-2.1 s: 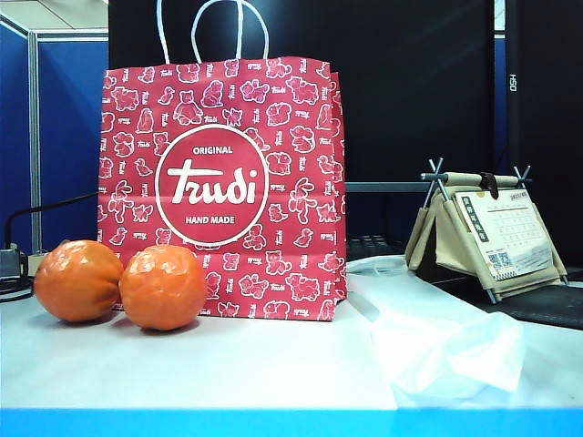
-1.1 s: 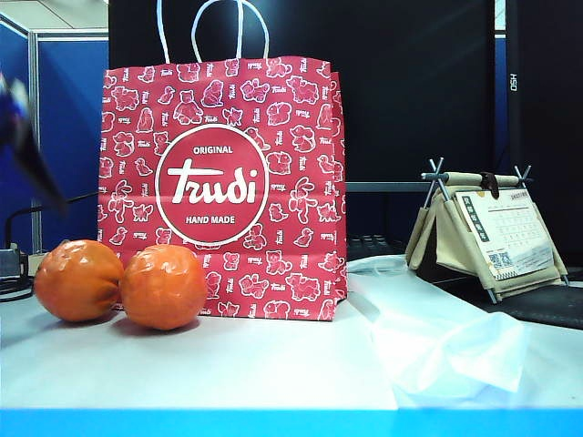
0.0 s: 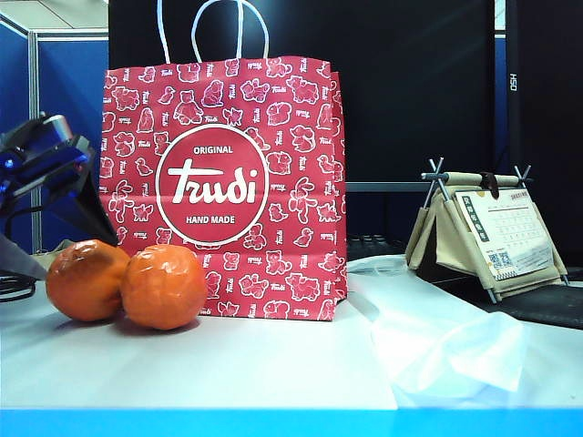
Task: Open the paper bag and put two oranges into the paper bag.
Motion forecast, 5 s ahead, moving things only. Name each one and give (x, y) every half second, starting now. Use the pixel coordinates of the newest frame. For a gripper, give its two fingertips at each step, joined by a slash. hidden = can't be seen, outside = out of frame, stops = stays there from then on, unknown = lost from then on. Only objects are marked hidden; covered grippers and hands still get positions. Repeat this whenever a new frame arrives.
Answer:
orange: (89, 280) (100, 280) (108, 277) (110, 278) (99, 272) (74, 253) (66, 176) (62, 155) (62, 162) (64, 161) (66, 160)
orange: (163, 287) (173, 286) stops
robot's left gripper: (46, 275)/(112, 245) (63, 303)/(129, 275) (83, 299)/(146, 274) (88, 301)/(147, 278) (81, 295)/(134, 280) (53, 274)/(109, 262) (44, 159)/(98, 142) (39, 174)/(94, 155) (40, 180)/(95, 158) (44, 179)/(97, 157) (47, 178)/(99, 155)
robot's right gripper: outside outside outside outside outside outside outside outside outside/(256, 19) (219, 10)/(240, 50) (223, 1)/(246, 41)

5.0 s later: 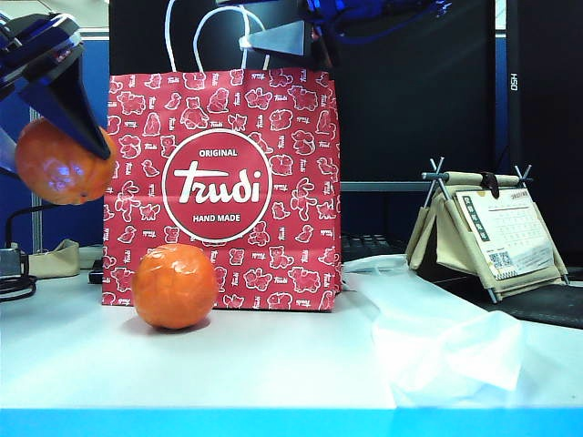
orange: (66, 160) (71, 155) (74, 151) (76, 148) (79, 143) (98, 18) hidden hidden hidden hidden hidden
red paper bag: (222, 189) (222, 189) (222, 188) (227, 183) (274, 87) (348, 23) (399, 22) (379, 18) (381, 14) (378, 5) (374, 0)
robot's left gripper: (46, 178)/(99, 155) (53, 173)/(104, 149) (56, 170)/(106, 146) (59, 166)/(109, 142) (62, 159)/(112, 135) outside outside outside outside outside outside
robot's right gripper: (219, 0)/(241, 41) (239, 11)/(264, 38) (228, 25)/(251, 47) (252, 30)/(252, 30) outside outside outside outside outside outside outside

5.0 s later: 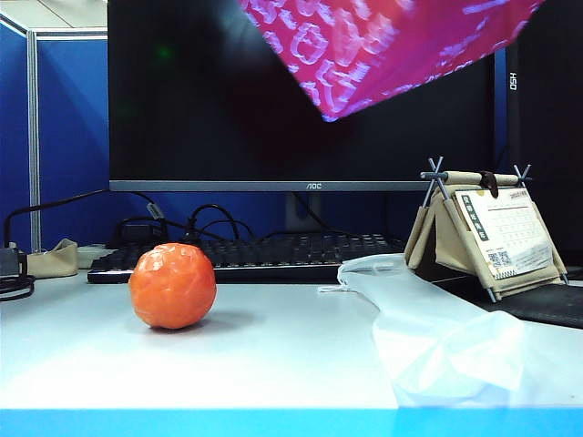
red paper bag: (373, 0) (386, 0) (369, 0) (348, 0) (348, 19) (353, 46) (363, 127) (364, 156) (360, 181) (374, 193) (373, 191)
robot's left gripper: outside outside outside outside outside outside outside outside outside outside (40, 144)/(93, 103)
robot's right gripper: outside outside outside outside outside outside outside outside (349, 16)/(349, 16) (379, 27)/(379, 27) (382, 14)/(382, 14)

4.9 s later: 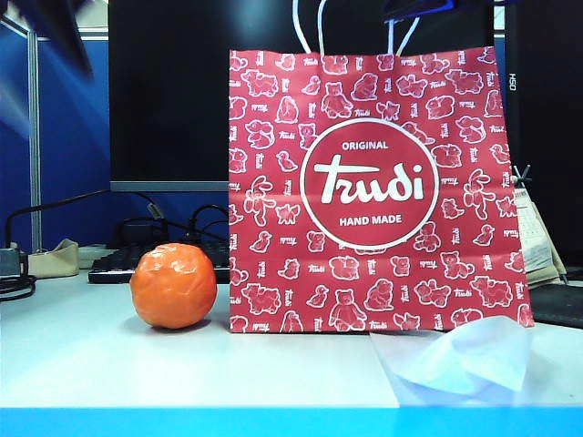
orange: (174, 286) (174, 286) (174, 286) (197, 287) (198, 286) (200, 286) (210, 276) (208, 255) (189, 194) (178, 43) (201, 1)
red paper bag: (373, 191) (373, 189) (373, 189) (374, 189) (374, 189) (375, 189) (376, 188) (375, 188) (374, 188) (362, 188) (338, 172)
crumpled white tissue: (454, 361) (454, 361) (454, 361) (460, 361) (461, 361) (460, 361) (455, 361) (453, 361) (448, 361) (434, 355) (428, 361)
robot's left gripper: (34, 137)/(90, 89) (76, 222)/(135, 184) (110, 282)/(172, 252) (157, 275)/(216, 244) (160, 290)/(221, 269) (172, 313)/(232, 292) (192, 292)/(235, 281) (186, 293)/(229, 287) (167, 203)/(209, 199) (158, 45)/(197, 32) outside
robot's right gripper: (382, 15)/(382, 15) (379, 9)/(379, 9) (378, 8)/(378, 8) (378, 8)/(378, 8) (378, 7)/(378, 7) (378, 7)/(378, 7) (377, 6)/(377, 6) (377, 10)/(377, 10) (372, 7)/(372, 7) (353, 8)/(353, 8) outside

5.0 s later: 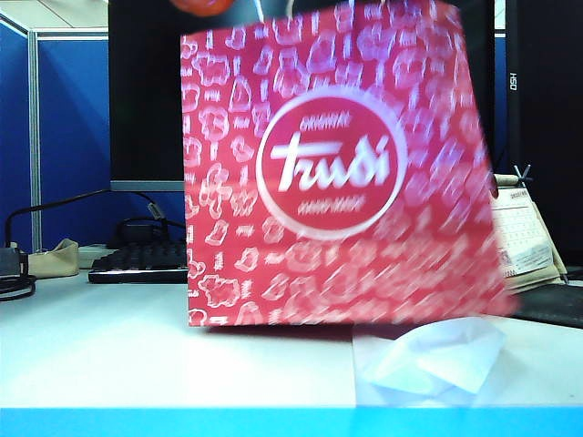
red paper bag: (337, 171) (352, 139) (335, 142) (322, 124) (337, 121) (341, 123) (362, 128) (335, 139) (270, 161) (257, 191) (263, 198)
robot's left gripper: outside outside outside (253, 9)/outside (255, 27)/outside (257, 38)/outside outside outside outside outside outside
robot's right gripper: outside outside outside outside outside outside outside outside outside (254, 29)/(254, 29) (244, 82)/(244, 82)

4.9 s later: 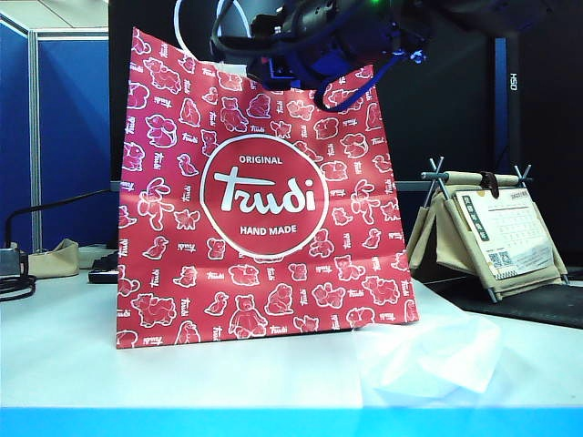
red paper bag: (263, 198) (263, 198) (259, 192) (257, 206) (256, 213) stops
robot's right gripper: (246, 76)/(246, 76) (244, 84)/(244, 84) (227, 100)/(259, 103) (224, 67)/(257, 70) outside outside outside outside outside outside outside

